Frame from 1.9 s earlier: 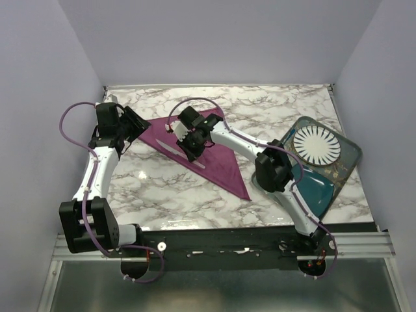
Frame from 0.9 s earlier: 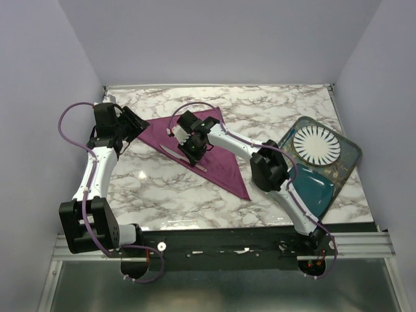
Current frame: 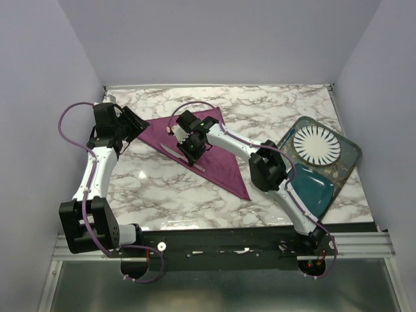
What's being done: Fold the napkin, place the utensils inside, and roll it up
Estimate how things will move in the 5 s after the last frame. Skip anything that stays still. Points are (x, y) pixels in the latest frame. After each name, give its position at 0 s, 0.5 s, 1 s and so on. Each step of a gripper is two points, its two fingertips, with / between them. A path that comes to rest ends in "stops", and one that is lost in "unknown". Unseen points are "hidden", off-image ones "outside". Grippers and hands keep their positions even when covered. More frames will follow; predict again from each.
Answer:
purple cloth napkin: (196, 144) (196, 144) (196, 144) (196, 144) (196, 144) (196, 144) (197, 144) (201, 145) (204, 146) stops
robot's left gripper: (141, 129)/(148, 123) (141, 130)/(148, 123) (131, 138)/(136, 129) (120, 127)/(123, 121) (121, 130)/(122, 125) (120, 126)/(120, 126) (124, 119)/(124, 119) (168, 122)/(168, 122) (191, 134)/(191, 134) (197, 145)/(197, 145) (197, 156)/(197, 156)
robot's right gripper: (191, 165)/(192, 164) (190, 165)/(192, 162) (195, 154)/(206, 146) (218, 155)/(230, 148) (219, 152)/(231, 144) (220, 153)/(232, 146) (220, 155)/(232, 149) (226, 162)/(238, 158) (232, 162)/(244, 160) (231, 164)/(244, 161) (231, 165)/(244, 163)

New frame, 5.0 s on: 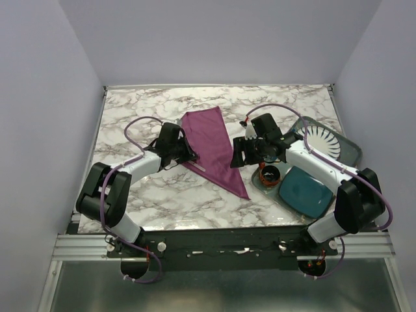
robot's left gripper: (197, 156)/(197, 156) (197, 160)/(197, 160) (195, 163)/(200, 161) (199, 155)/(199, 155) (200, 166)/(200, 166) (203, 156)/(210, 155) (241, 189)/(246, 195) (243, 195)/(247, 201) (242, 194)/(247, 201) (243, 193)/(244, 195) (239, 179)/(239, 179)
robot's right gripper: (231, 165)/(244, 163) (231, 167)/(243, 165) (230, 167)/(242, 165) (231, 168)/(243, 166) (231, 168)/(243, 166) (244, 160)/(256, 160) (277, 156)/(292, 159) (277, 161)/(292, 164) (275, 163)/(290, 166) (273, 165)/(288, 167) (270, 166)/(284, 169)

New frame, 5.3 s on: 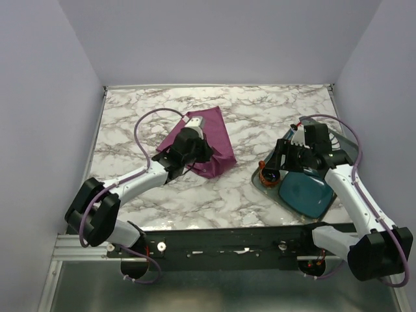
purple cloth napkin: (202, 142) (200, 140) (198, 140) (198, 140) (198, 140) (199, 141) (205, 148) (208, 151) stops
robot's left gripper: (214, 152)/(214, 152) (191, 143)/(191, 143) (178, 138)/(178, 138) (174, 142)/(174, 142) (183, 144)/(183, 144) (229, 170)/(229, 170) (246, 189)/(249, 189) (255, 182)/(258, 184) (255, 201)/(255, 201) (255, 200)/(255, 200) (249, 204)/(250, 205)
robot's right gripper: (267, 165)/(281, 167) (262, 162)/(276, 164) (258, 162)/(271, 163) (254, 163)/(267, 163) (244, 157)/(256, 158) (249, 152)/(262, 153) (261, 160)/(275, 162) (265, 161)/(281, 163) (272, 160)/(288, 163) stops

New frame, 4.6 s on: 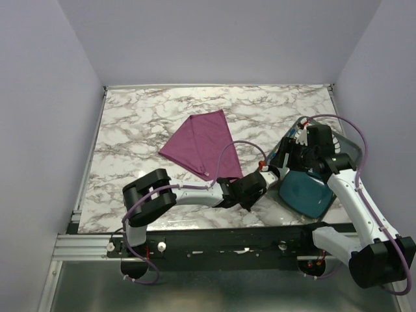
purple cloth napkin: (208, 151) (208, 151) (208, 151) (208, 151) (208, 151) (208, 151) (207, 149) (204, 147) (202, 145) stops
robot's left gripper: (253, 202)/(253, 202) (249, 203)/(250, 204) (246, 194)/(254, 202) (247, 199)/(253, 205) (251, 196)/(258, 203) (253, 198)/(254, 198) (245, 183)/(245, 183) (210, 153)/(210, 153) (190, 149)/(190, 149) (181, 146)/(181, 146) (176, 149)/(176, 149)
robot's right gripper: (272, 162)/(287, 165) (271, 163)/(286, 165) (277, 163)/(293, 167) (277, 163)/(294, 167) (277, 163)/(293, 167) (276, 163)/(292, 167) (276, 164)/(292, 168) (272, 161)/(287, 165) (269, 159)/(284, 162) (263, 159)/(278, 161) (239, 160)/(252, 159)

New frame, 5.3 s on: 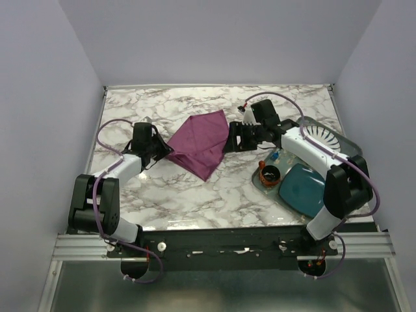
robot's left gripper: (172, 149)/(172, 149) (170, 149)/(170, 149) (158, 147)/(167, 140) (170, 146)/(176, 142) (170, 152)/(175, 147) (166, 152)/(171, 147) (158, 144)/(170, 136) (160, 152)/(170, 144) (163, 156)/(169, 151) (166, 152)/(166, 152) (165, 146)/(165, 146)
robot's right gripper: (223, 151)/(235, 151) (211, 151)/(223, 150) (208, 153)/(219, 152) (204, 148)/(214, 148) (208, 149)/(217, 149) (210, 150)/(216, 150) (208, 146)/(214, 145) (207, 137)/(214, 136) (209, 131)/(216, 130) (210, 131)/(217, 130) (209, 134)/(216, 134)

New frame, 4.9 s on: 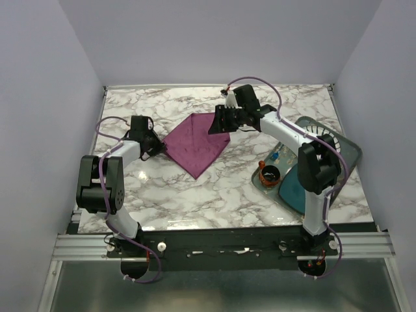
robot's left gripper: (166, 148)/(166, 148) (164, 148)/(164, 148) (158, 146)/(163, 142) (166, 143)/(169, 142) (163, 143)/(167, 139) (131, 130)/(136, 124) (127, 135)/(131, 130) (127, 136)/(130, 131) (128, 137)/(131, 133) stops
robot's right gripper: (209, 133)/(216, 132) (209, 141)/(216, 141) (214, 145)/(221, 144) (216, 147)/(221, 147) (217, 147)/(225, 145) (178, 153)/(191, 144) (170, 165)/(179, 155) (173, 168)/(180, 160) (173, 169)/(180, 161) (174, 166)/(179, 160) (174, 166)/(178, 161)

